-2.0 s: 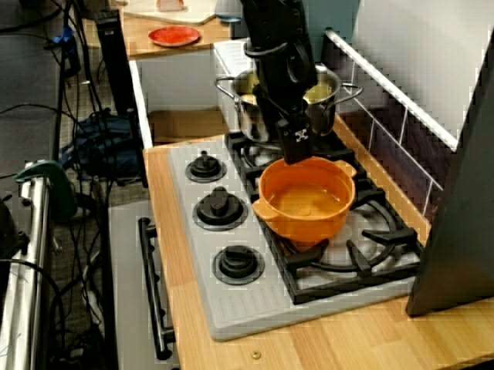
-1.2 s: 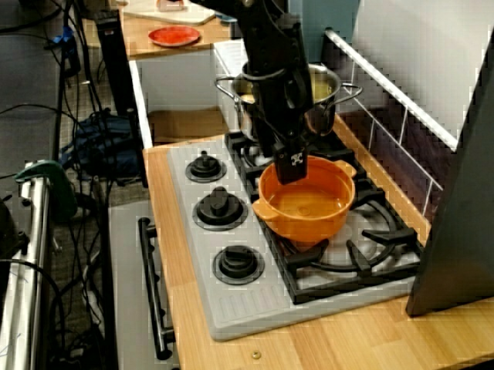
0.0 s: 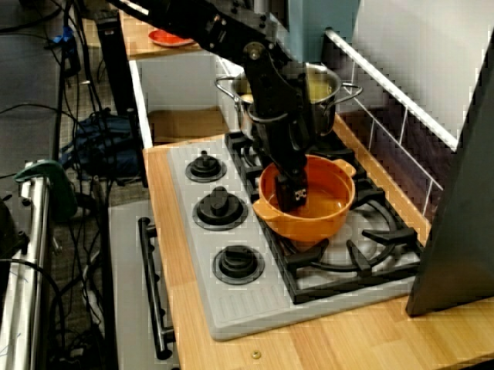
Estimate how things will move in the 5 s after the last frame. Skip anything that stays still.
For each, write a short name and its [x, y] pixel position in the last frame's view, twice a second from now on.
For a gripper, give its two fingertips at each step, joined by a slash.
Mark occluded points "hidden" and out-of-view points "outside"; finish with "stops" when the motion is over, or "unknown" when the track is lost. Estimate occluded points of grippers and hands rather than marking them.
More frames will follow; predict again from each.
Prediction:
orange pot: [306, 199] [311, 193] [316, 181] [318, 159] [317, 143] [335, 145] [352, 146] [366, 151] [369, 169] [371, 184] [368, 192]
black robot gripper: [274, 183]/[293, 209] [287, 178]/[298, 193] [297, 167]/[304, 176] [301, 147]/[307, 156] [303, 132]/[308, 140] [317, 133]/[322, 141] [331, 134]/[337, 142] [342, 138]/[349, 147] [345, 154]/[352, 163] [345, 167]/[353, 177] [337, 170]/[348, 186]

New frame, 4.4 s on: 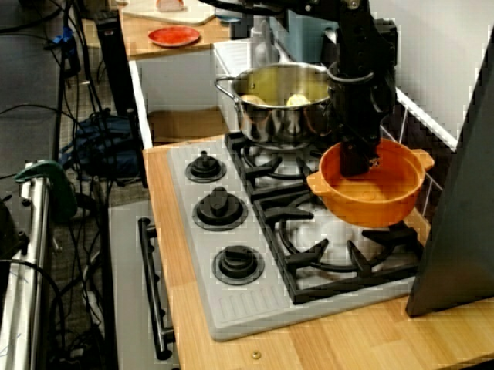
orange pot: [371, 183] [368, 191] [365, 199] [362, 205] [358, 202] stops
black robot gripper: [347, 166]/[354, 176] [338, 170]/[349, 184] [330, 173]/[345, 192] [322, 173]/[340, 196] [314, 159]/[334, 183] [299, 134]/[323, 155] [280, 101]/[308, 117] [261, 73]/[291, 83] [235, 64]/[270, 68] [233, 64]/[270, 67] [245, 72]/[284, 73]

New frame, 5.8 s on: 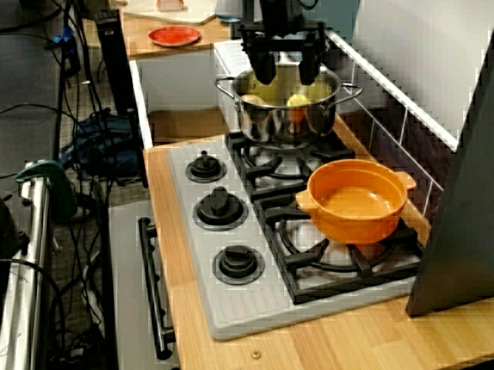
black robot gripper: [266, 83]/[307, 84] [266, 88]/[308, 88] [266, 92]/[308, 92] [265, 97]/[307, 96] [267, 102]/[310, 100] [271, 109]/[316, 104] [273, 113]/[318, 108] [274, 116]/[319, 109] [275, 118]/[320, 110] [276, 119]/[320, 111] [272, 119]/[315, 112]

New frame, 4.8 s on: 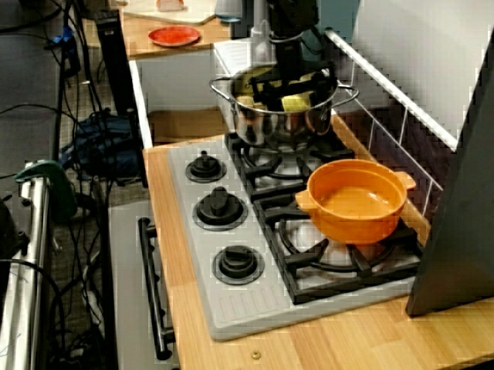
yellow corn cob: [296, 108] [286, 108] [281, 102] [278, 95] [280, 91] [288, 82] [297, 69] [305, 65] [312, 96] [324, 117] [336, 146]
black robot gripper: [276, 119]/[320, 112] [266, 118]/[308, 112] [262, 113]/[301, 109] [259, 106]/[297, 100] [260, 101]/[298, 95] [268, 92]/[306, 87] [277, 79]/[314, 74] [285, 74]/[323, 70] [295, 102]/[332, 101] [306, 123]/[344, 123] [317, 151]/[356, 156]

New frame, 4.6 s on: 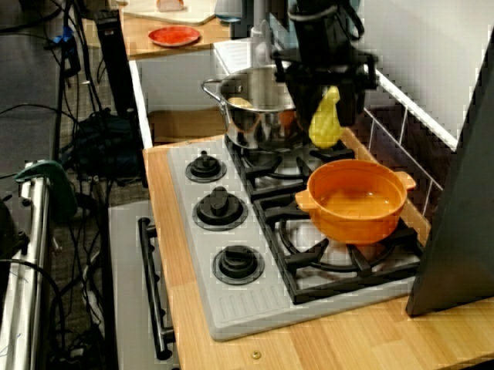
orange pot: [357, 201] [357, 202] [358, 202] [352, 199] [349, 197] stops
yellow corn cob: [326, 119] [338, 153] [350, 187] [347, 184] stops
black robot gripper: [309, 126]/[347, 126] [320, 158]/[358, 163] [330, 190]/[370, 200] [322, 189]/[366, 202] [313, 179]/[360, 192] [302, 156]/[350, 165] [297, 126]/[338, 136] [292, 94]/[325, 106] [303, 84]/[327, 98] [314, 81]/[331, 97] [311, 93]/[326, 110]

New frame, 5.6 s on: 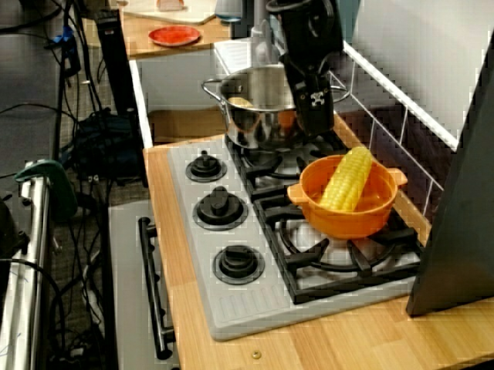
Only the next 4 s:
black robot gripper: [303, 114]/[318, 133] [288, 117]/[311, 138] [279, 122]/[308, 143] [281, 128]/[310, 149] [282, 135]/[313, 156] [283, 140]/[316, 162] [284, 146]/[318, 167] [286, 156]/[321, 174] [288, 162]/[323, 178]

